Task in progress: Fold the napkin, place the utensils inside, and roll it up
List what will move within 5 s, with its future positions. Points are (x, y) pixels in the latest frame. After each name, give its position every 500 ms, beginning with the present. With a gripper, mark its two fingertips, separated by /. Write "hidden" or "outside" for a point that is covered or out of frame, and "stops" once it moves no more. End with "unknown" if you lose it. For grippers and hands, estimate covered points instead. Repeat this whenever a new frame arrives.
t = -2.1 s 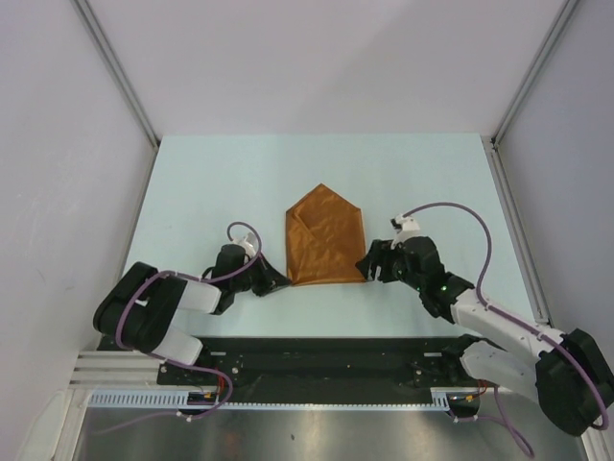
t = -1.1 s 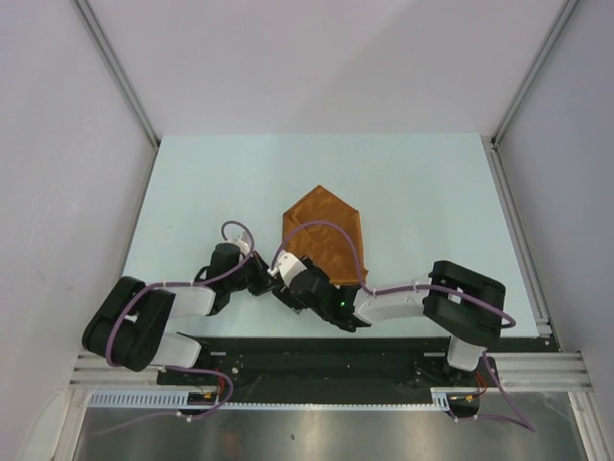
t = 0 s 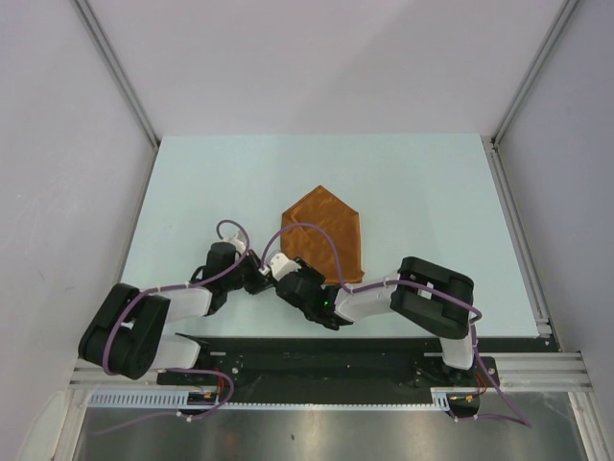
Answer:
orange-brown cloth napkin: (321, 241) (320, 242) (320, 244) (314, 254) stops
robot's left gripper: (283, 278)/(283, 278) (273, 276)/(281, 272) (259, 275)/(269, 271) (265, 277)/(283, 279) (273, 276)/(290, 281) (276, 279)/(292, 285) (277, 284)/(291, 289) (276, 280)/(292, 285) (280, 281)/(289, 284) (282, 280)/(282, 280) (282, 280)/(282, 280)
robot's right gripper: (297, 278)/(307, 268) (299, 276)/(301, 274) (298, 277)/(298, 277) (295, 291)/(295, 291) (295, 291)/(295, 291) (295, 291)/(295, 291) (295, 291)/(295, 291) (295, 291)/(295, 291) (295, 291)/(295, 291) (295, 290)/(303, 286) (309, 288)/(320, 275)

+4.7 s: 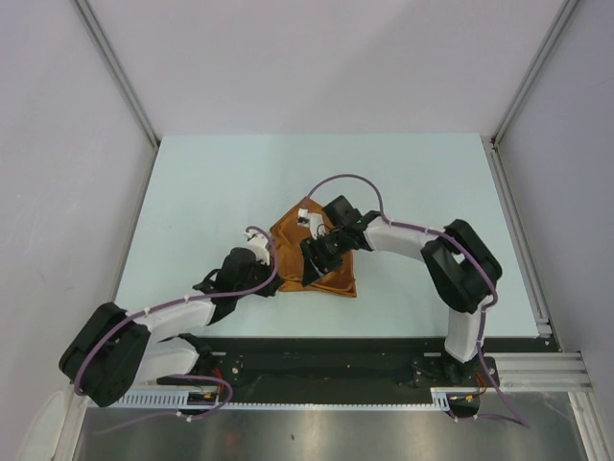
robot's left gripper: (282, 279)/(282, 279) (283, 279)/(283, 279) (282, 280)/(282, 280) (280, 279)/(285, 279) (263, 272)/(283, 274) (262, 280)/(282, 282) (260, 285)/(282, 286) (264, 284)/(276, 283) (271, 283)/(273, 283) stops
robot's right gripper: (303, 285)/(313, 278) (308, 288)/(318, 274) (305, 292)/(314, 276) (310, 288)/(310, 288) (304, 296)/(304, 296) (303, 300)/(303, 300) (303, 299)/(303, 299) (304, 297)/(304, 297) (301, 292)/(304, 291) (305, 271)/(313, 265) (316, 288)/(322, 283)

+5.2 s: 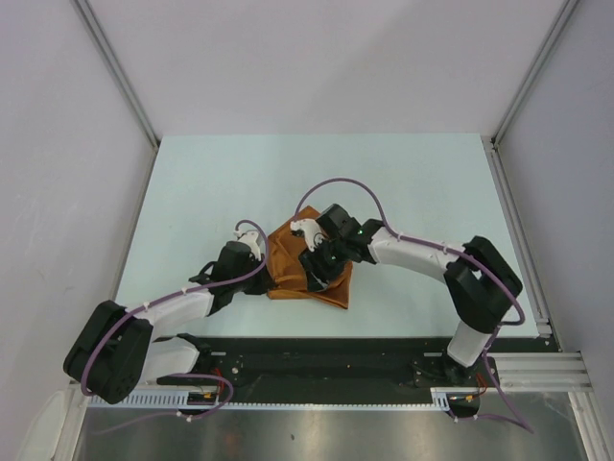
robot's right gripper: (309, 291)/(317, 281) (309, 303)/(316, 289) (320, 299)/(321, 298) (320, 283)/(320, 283) (323, 281)/(325, 277) (331, 270)/(337, 263) (328, 289)/(338, 274) (333, 311)/(344, 294) (335, 312)/(346, 293) (344, 299)/(347, 294) (344, 284)/(347, 279)

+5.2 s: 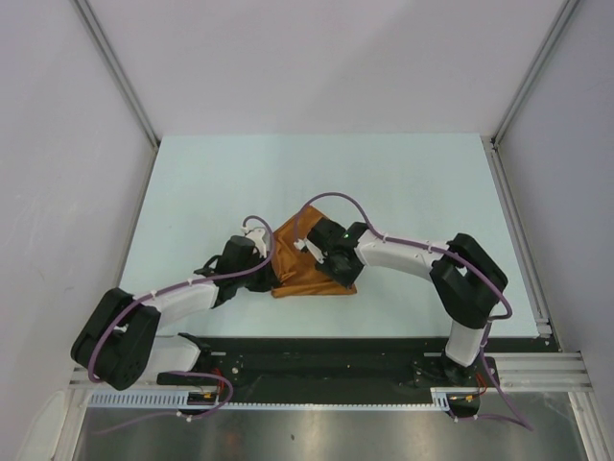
robot's left gripper: (279, 282)/(279, 282) (279, 282)/(279, 282) (279, 282)/(279, 282) (279, 282)/(279, 282) (278, 282)/(281, 282) (263, 277)/(284, 277) (263, 283)/(285, 284) (267, 282)/(282, 282) (275, 279)/(277, 279) (278, 277)/(278, 277) (280, 276)/(280, 276)
robot's right gripper: (346, 286)/(350, 281) (341, 277)/(355, 259) (303, 287)/(313, 265) (300, 296)/(307, 273) (304, 293)/(307, 285) (308, 291)/(308, 290) (307, 291)/(307, 291) (306, 291)/(306, 291) (306, 290)/(307, 289) (309, 263)/(316, 253) (304, 290)/(312, 270)

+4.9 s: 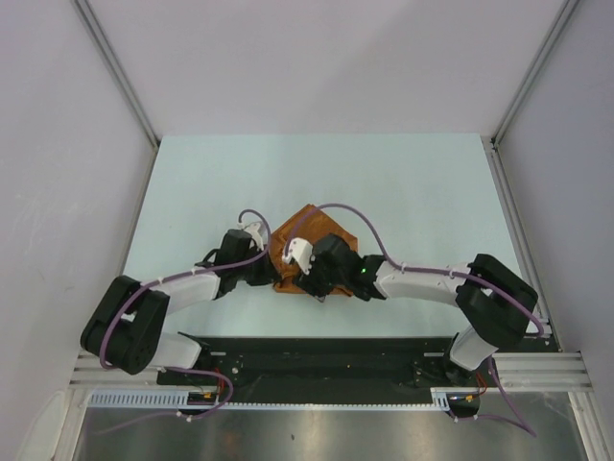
robot's left gripper: (280, 277)/(280, 277) (280, 276)/(280, 276) (280, 277)/(280, 277) (279, 276)/(281, 276) (263, 270)/(277, 268) (268, 282)/(282, 279) (272, 283)/(283, 280) (279, 282)/(279, 282) stops
robot's right gripper: (305, 288)/(314, 269) (297, 294)/(304, 273) (296, 285)/(304, 264) (298, 283)/(300, 276) (300, 288)/(300, 286) (301, 292)/(302, 291) (301, 291)/(301, 291) (301, 289)/(302, 289) (303, 255)/(309, 251) (316, 312)/(324, 307) (329, 307)/(339, 301)

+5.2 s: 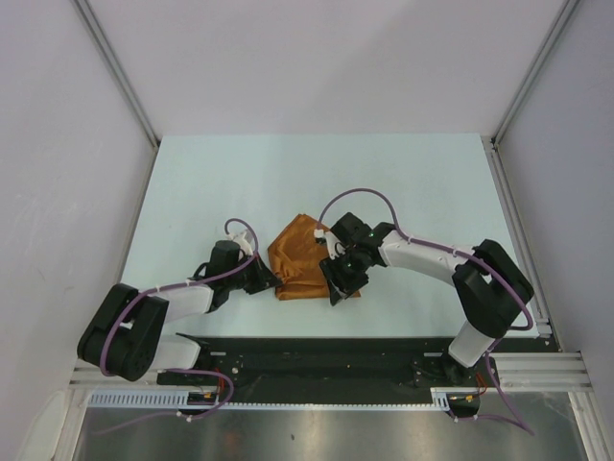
orange-brown cloth napkin: (313, 262) (313, 262) (313, 262) (313, 262) (313, 262) (313, 262) (318, 271) (321, 275) stops
robot's left gripper: (281, 281)/(281, 281) (281, 281)/(281, 281) (280, 281)/(280, 281) (280, 281)/(280, 281) (280, 281)/(280, 281) (281, 280)/(281, 280) (268, 269)/(280, 266) (265, 282)/(279, 281) (271, 283)/(283, 282) (284, 284)/(284, 284) (285, 284)/(285, 284)
robot's right gripper: (332, 302)/(343, 296) (339, 290)/(349, 284) (339, 290)/(350, 283) (311, 296)/(322, 273) (307, 304)/(314, 281) (303, 292)/(308, 278) (304, 301)/(305, 298) (304, 302)/(306, 301) (305, 302)/(306, 302) (305, 300)/(307, 300) (309, 254)/(316, 252)

